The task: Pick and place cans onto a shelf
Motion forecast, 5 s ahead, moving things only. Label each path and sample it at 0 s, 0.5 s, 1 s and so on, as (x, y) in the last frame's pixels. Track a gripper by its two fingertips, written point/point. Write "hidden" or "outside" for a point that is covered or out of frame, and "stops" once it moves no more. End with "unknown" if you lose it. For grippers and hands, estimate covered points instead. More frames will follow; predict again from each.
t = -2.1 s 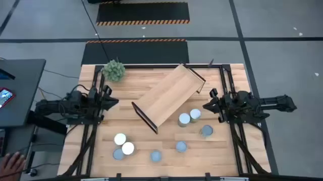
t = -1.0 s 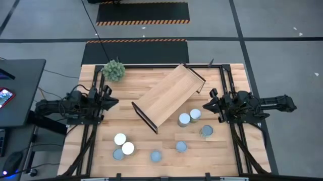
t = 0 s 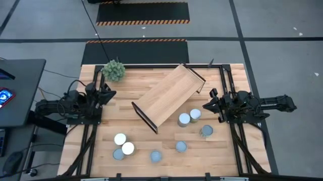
robot's left gripper: (116, 92)/(116, 93) (109, 86)/(108, 86) (125, 86)/(124, 88) (123, 85)/(123, 90) (121, 104)/(121, 109) (121, 114)/(121, 121) (115, 122)/(113, 133) (110, 128)/(108, 140) (115, 133)/(113, 145) (120, 134)/(119, 147) (123, 135)/(122, 147)
robot's right gripper: (203, 107)/(202, 105) (210, 91)/(210, 90) (224, 76)/(223, 76) (212, 68)/(212, 68) (191, 69)/(191, 69) (180, 90)/(181, 86) (179, 96)/(182, 89) stops

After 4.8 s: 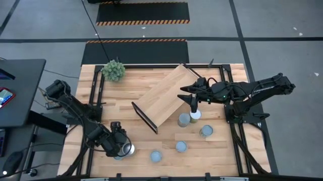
tin can with yellow-purple label: (121, 140) (122, 138) (127, 129) (148, 105) (157, 94) (165, 85) (165, 85) (166, 85) (170, 83) (173, 81) (176, 77)
robot's left gripper: (123, 135)/(122, 147) (122, 131)/(123, 142) (125, 124)/(123, 135) (147, 95)/(147, 107) (162, 82)/(161, 94) (163, 78)/(163, 90) (163, 77)/(163, 89) (163, 77)/(163, 89) (162, 72)/(162, 87) (156, 68)/(157, 81) (158, 67)/(159, 78)
robot's right gripper: (177, 96)/(180, 89) (177, 96)/(180, 89) (177, 96)/(180, 90) (181, 91)/(185, 85) (182, 94)/(186, 86) (169, 94)/(175, 82) (161, 92)/(168, 80) (160, 89)/(166, 80) (163, 87)/(170, 77) (170, 85)/(178, 78) (173, 80)/(182, 74)

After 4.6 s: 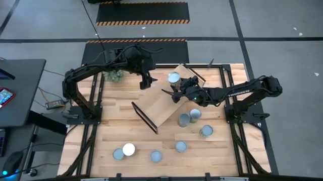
tin can with yellow-purple label: (174, 80) (177, 76) (179, 72) (179, 72) (179, 72) (182, 69) (182, 67) stops
robot's left gripper: (156, 67)/(157, 80) (158, 66)/(159, 77) (157, 66)/(158, 77) (157, 66)/(158, 77) (157, 67)/(158, 77) (157, 67)/(158, 77) (157, 67)/(158, 77) (151, 63)/(152, 75) (148, 75)/(149, 83) (147, 86)/(148, 92) (142, 98)/(142, 103)
robot's right gripper: (171, 85)/(180, 78) (174, 78)/(182, 73) (174, 77)/(182, 70) (172, 75)/(182, 67) (175, 78)/(183, 68) (180, 74)/(189, 64) (181, 72)/(189, 63) (184, 72)/(192, 63) (183, 87)/(190, 78) (182, 105)/(186, 94) (180, 116)/(184, 104)

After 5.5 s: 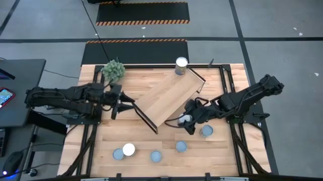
tin can with green label: (195, 116) (195, 116) (195, 116) (195, 116) (195, 116) (195, 116) (195, 116) (195, 115) (195, 114) (196, 113) (198, 108)
robot's right gripper: (178, 125)/(183, 115) (188, 131)/(191, 119) (196, 123)/(199, 110) (198, 119)/(200, 106) (204, 118)/(206, 105) (207, 120)/(208, 107) (201, 119)/(202, 106) (196, 119)/(196, 106) (193, 120)/(191, 108) (192, 119)/(191, 108) (197, 113)/(196, 102)

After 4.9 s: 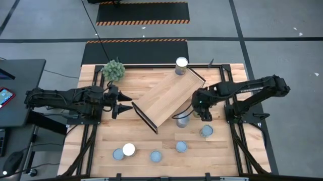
tin can with green label: (198, 111) (197, 99) (194, 82) (192, 76) (192, 77) stops
robot's left gripper: (132, 100)/(133, 107) (133, 96)/(134, 103) (133, 90)/(134, 97) stops
robot's right gripper: (198, 115)/(197, 104) (197, 101)/(197, 90) (194, 85)/(195, 75) (192, 79)/(192, 69) (192, 80)/(192, 71) (193, 82)/(192, 71) (197, 82)/(197, 69) (199, 82)/(201, 68) (202, 97)/(206, 85) (193, 114)/(198, 103) (191, 130)/(195, 118)

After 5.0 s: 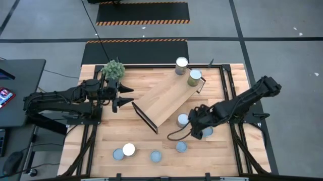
tin can with grey label: (183, 121) (183, 121) (183, 121) (183, 121) (183, 120) (185, 116) (187, 102) hidden hidden hidden hidden
robot's right gripper: (191, 130)/(195, 118) (186, 128)/(190, 116) (182, 124)/(188, 112) (179, 124)/(186, 113) (180, 124)/(186, 115) (185, 122)/(189, 114) (180, 101)/(187, 93) (165, 83)/(173, 78) (165, 77)/(175, 74) (167, 77)/(177, 74) (166, 78)/(178, 74)

